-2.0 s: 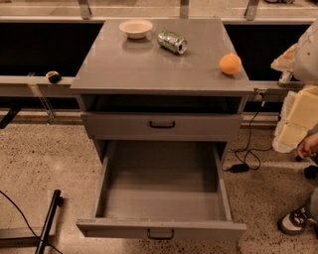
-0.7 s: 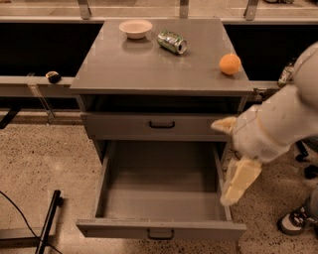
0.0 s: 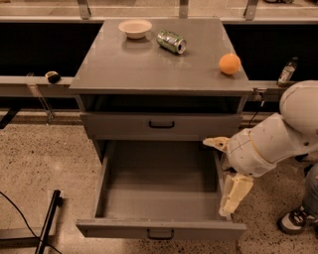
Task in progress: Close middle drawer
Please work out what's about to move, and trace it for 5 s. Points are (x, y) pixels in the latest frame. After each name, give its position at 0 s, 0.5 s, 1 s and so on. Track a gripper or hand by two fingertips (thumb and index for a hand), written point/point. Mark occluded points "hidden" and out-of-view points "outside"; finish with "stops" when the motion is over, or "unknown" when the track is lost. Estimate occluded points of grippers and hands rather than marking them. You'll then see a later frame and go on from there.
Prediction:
robot gripper: (203, 142)/(222, 214) (201, 153)/(216, 216) (200, 164)/(209, 218) (197, 182)/(202, 218) (193, 213)/(193, 216) (194, 219)/(194, 223) (194, 218)/(194, 222) (190, 225)/(190, 228) (188, 228)/(188, 231) (187, 229)/(187, 233) (185, 232)/(185, 235)

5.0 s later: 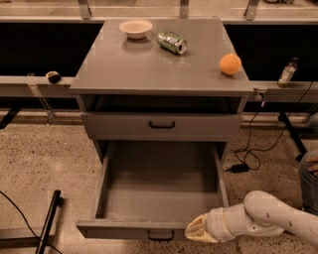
gray drawer with black handle: (161, 191) (161, 191) (161, 191) (162, 191) (162, 188) (162, 185) (162, 179) (162, 172) (162, 171) (161, 167) (162, 161)
robot gripper: (185, 232)/(185, 235) (187, 235)/(187, 238) (188, 238)/(188, 241) (188, 238)/(188, 242) (186, 233)/(186, 236) (183, 228)/(184, 231) (183, 225)/(184, 229) (185, 209)/(185, 213) (179, 207)/(179, 210) (175, 201)/(176, 204) (179, 193)/(180, 196)
human hand: (316, 156)/(307, 160) (314, 151)/(304, 157) (313, 146)/(302, 154) (312, 143)/(301, 151) outside outside outside outside outside outside outside

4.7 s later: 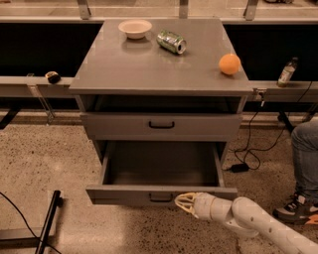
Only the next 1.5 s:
gray drawer with black handle: (161, 165) (162, 158) (162, 152) (162, 146)
robot gripper: (175, 199)/(175, 202) (182, 190)/(182, 193) (186, 180)/(187, 182) (190, 169)/(191, 172)

